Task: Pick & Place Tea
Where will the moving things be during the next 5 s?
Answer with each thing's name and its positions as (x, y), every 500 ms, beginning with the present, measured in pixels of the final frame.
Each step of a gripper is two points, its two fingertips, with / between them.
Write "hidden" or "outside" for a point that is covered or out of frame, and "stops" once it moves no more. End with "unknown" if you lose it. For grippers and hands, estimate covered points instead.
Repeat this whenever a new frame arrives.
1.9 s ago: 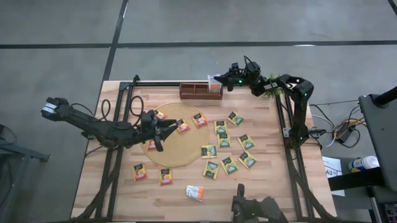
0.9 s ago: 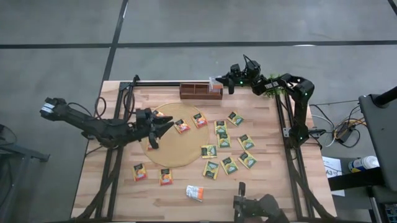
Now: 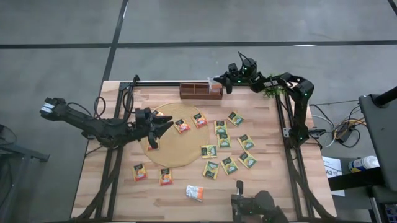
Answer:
robot's left gripper: (168, 114)/(169, 118) (168, 115)/(169, 119) (168, 115)/(169, 120) (168, 115)/(169, 119) (168, 115)/(169, 120) (168, 115)/(169, 120) (168, 115)/(169, 120) (168, 116)/(169, 120) (170, 118)/(169, 120) (170, 119)/(169, 120) (173, 129)/(172, 131)
robot's right gripper: (213, 79)/(213, 78) (213, 78)/(213, 78) (213, 78)/(213, 77) (213, 79)/(214, 76) (215, 92)/(215, 89) (211, 94)/(212, 91) (209, 94)/(210, 92) (208, 91)/(209, 89) (212, 84)/(212, 82) (212, 84)/(212, 83) (216, 84)/(216, 83)

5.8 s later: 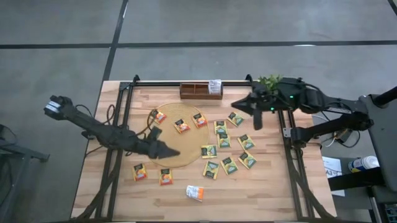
white and orange tea packet: (195, 193) (195, 193) (195, 193) (195, 193) (195, 193) (195, 193) (195, 192) (194, 191) (194, 164) (194, 137) (195, 113)
robot's left gripper: (177, 152)/(176, 152) (181, 174)/(183, 174) (179, 184)/(183, 184) (185, 191)/(189, 191) (185, 192)/(190, 192) (189, 196)/(193, 195) (192, 198)/(193, 198) (190, 192)/(190, 192) (194, 158)/(194, 158) (191, 126)/(191, 126) (186, 108)/(186, 108)
robot's right gripper: (232, 105)/(232, 105) (245, 109)/(245, 109) (244, 109)/(244, 109) (244, 109)/(244, 109) (244, 109)/(244, 109) (244, 109)/(244, 109) (244, 109)/(244, 109) (244, 109)/(244, 109) (265, 98)/(265, 98) (278, 102)/(278, 102) (288, 101)/(288, 101)

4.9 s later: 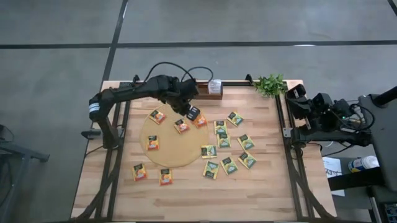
white and orange tea packet: (194, 116) (198, 99) hidden hidden hidden hidden hidden hidden hidden hidden hidden
robot's left gripper: (187, 110)/(187, 110) (193, 97)/(193, 97) (199, 86)/(199, 86) (212, 74)/(212, 74) (211, 81)/(211, 81) (212, 82)/(212, 82) (212, 83)/(212, 83) (213, 83)/(213, 83) (213, 83)/(213, 83) (211, 78)/(213, 82) (213, 79)/(215, 84)

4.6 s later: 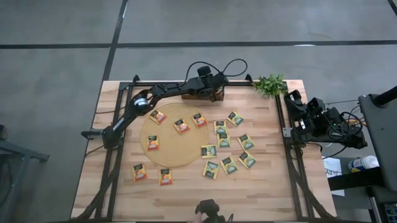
robot's left gripper: (211, 77)/(214, 82) (214, 81)/(216, 86) (220, 85)/(222, 90) (210, 87)/(212, 92) (191, 96)/(193, 99) (177, 97)/(178, 100) (166, 105)/(166, 108) (156, 109)/(155, 112) (156, 113)/(156, 117) (147, 121)/(145, 126) (156, 135)/(154, 140)

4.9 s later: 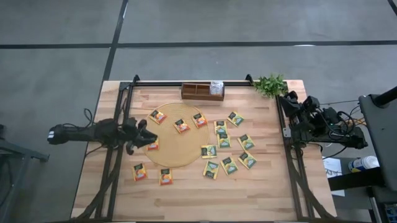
robot's right gripper: (279, 97)/(279, 97) (280, 94)/(280, 94) (283, 91)/(283, 91) (272, 91)/(272, 91) (272, 98)/(272, 98) (264, 115)/(264, 115) (251, 127)/(251, 127) (245, 145)/(245, 144) (245, 156)/(240, 151) (244, 161)/(238, 155) (247, 161)/(242, 155)

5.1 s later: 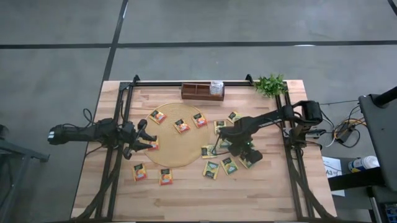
green and yellow tea packet: (247, 160) (245, 159) (243, 158) (242, 158) (241, 157) (239, 156) (236, 152) stops
robot's right gripper: (246, 161)/(241, 155) (241, 158)/(235, 152) (242, 159)/(237, 153) (239, 155)/(237, 153) (237, 154)/(237, 153) (236, 151)/(236, 151) (232, 146)/(232, 146) (229, 143)/(228, 143) (238, 153)/(234, 147) (241, 158)/(237, 151) (241, 157)/(239, 154)

